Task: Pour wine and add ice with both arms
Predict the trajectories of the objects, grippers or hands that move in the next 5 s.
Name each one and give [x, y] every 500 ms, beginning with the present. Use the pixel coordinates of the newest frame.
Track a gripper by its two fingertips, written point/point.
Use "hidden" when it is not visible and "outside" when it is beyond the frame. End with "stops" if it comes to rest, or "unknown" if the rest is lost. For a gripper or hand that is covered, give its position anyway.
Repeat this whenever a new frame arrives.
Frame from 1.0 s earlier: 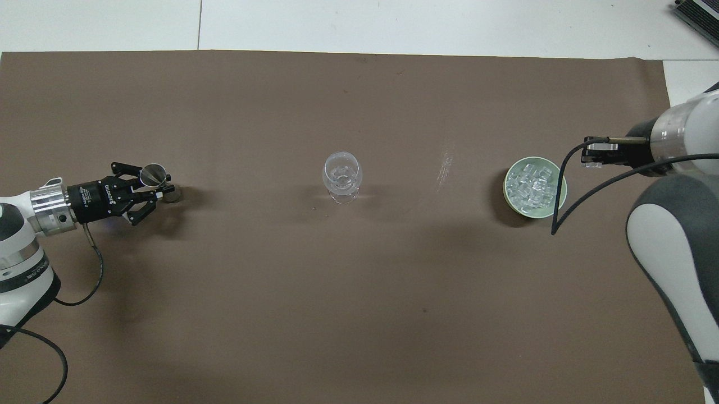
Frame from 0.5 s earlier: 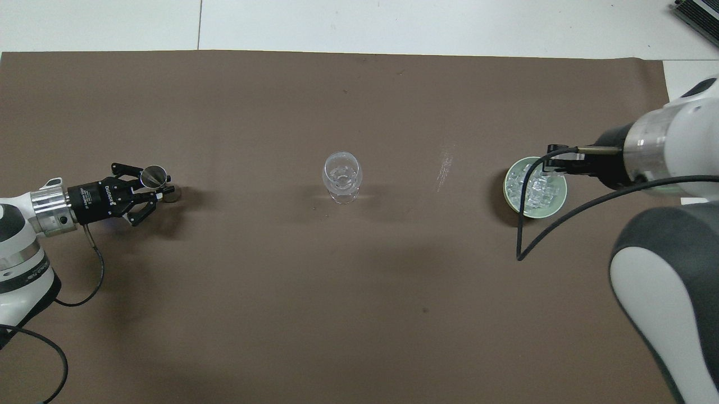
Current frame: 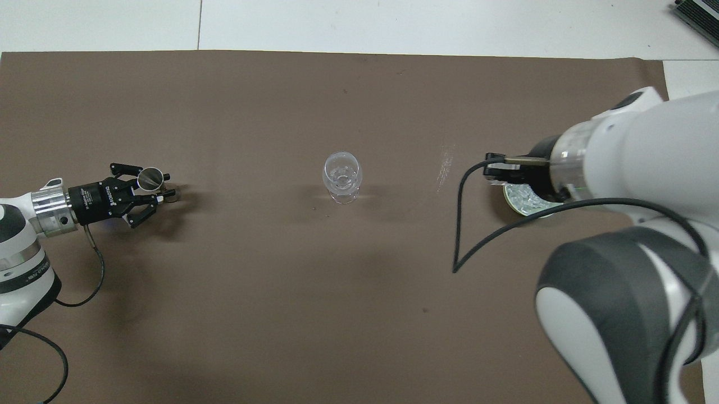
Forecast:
robot's left gripper: [168, 176]/[174, 193] [166, 175]/[174, 202] [153, 173]/[163, 211] [136, 165]/[139, 207] [111, 154]/[105, 197] [95, 150]/[73, 186] [104, 148]/[62, 169] [112, 169]/[56, 176] [97, 203]/[35, 201] [108, 211]/[48, 208] [108, 214]/[47, 211]
robot's right gripper: [450, 178]/[438, 176] [372, 162]/[359, 159] [351, 159]/[339, 157] [347, 161]/[335, 159] [348, 164]/[337, 163] [350, 163]/[335, 162] [351, 164]/[332, 162] [355, 163]/[335, 162] [432, 159]/[403, 153] [579, 178]/[514, 161] [628, 208]/[561, 193]

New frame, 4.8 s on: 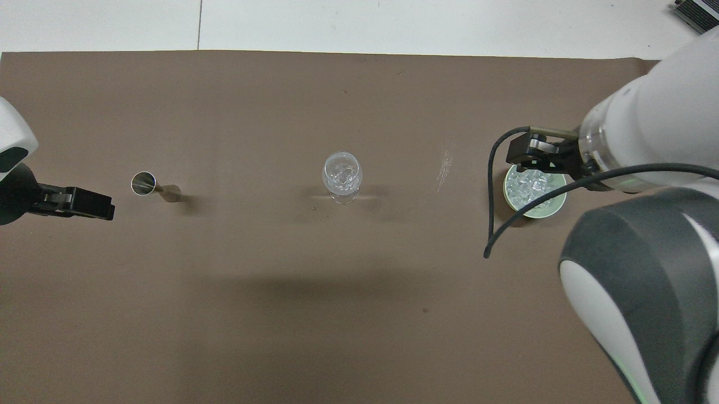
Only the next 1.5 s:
robot's right gripper: [612, 204]/[546, 187] [638, 208]/[573, 192] [677, 190]/[614, 174] [666, 190]/[601, 177]

